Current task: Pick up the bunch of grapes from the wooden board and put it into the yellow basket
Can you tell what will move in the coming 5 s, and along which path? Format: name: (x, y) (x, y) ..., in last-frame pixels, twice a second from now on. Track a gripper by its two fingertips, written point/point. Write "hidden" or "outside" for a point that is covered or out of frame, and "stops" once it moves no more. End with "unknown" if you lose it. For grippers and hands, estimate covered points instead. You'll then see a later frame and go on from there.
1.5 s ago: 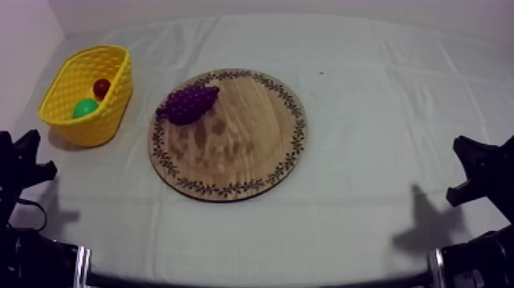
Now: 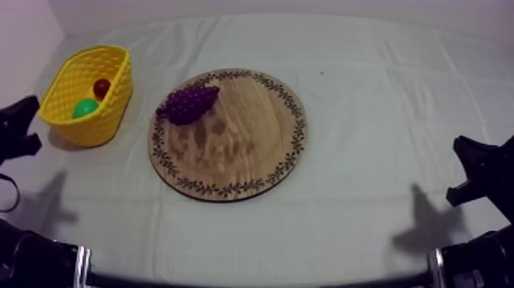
purple bunch of grapes: (189, 105) (189, 105) (189, 105) (189, 105) (189, 105) (189, 105) (189, 105) (182, 107) (148, 106) (98, 86) (79, 66)
robot's left gripper: (39, 104)/(39, 104) (44, 32)/(44, 32) outside (161, 47)/(164, 49) (148, 63)/(188, 90) (167, 88)/(202, 117) (182, 97)/(213, 123) (188, 97)/(211, 113) (146, 102)/(172, 115) (84, 69)/(114, 69) (71, 63)/(99, 59)

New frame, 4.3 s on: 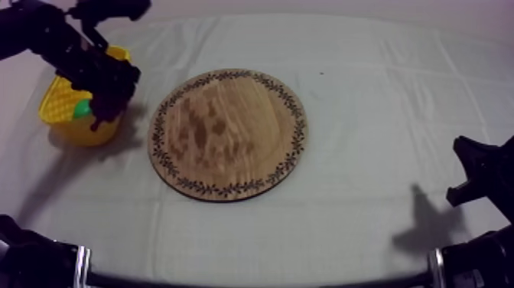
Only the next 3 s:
purple bunch of grapes: (110, 100) (79, 65) (79, 67) (94, 75) (109, 83) stops
robot's left gripper: (105, 90)/(135, 96) (71, 60)/(99, 56) (71, 64)/(102, 59) (59, 57)/(95, 49) (43, 34)/(46, 33) (29, 81)/(29, 81) (47, 139)/(47, 139)

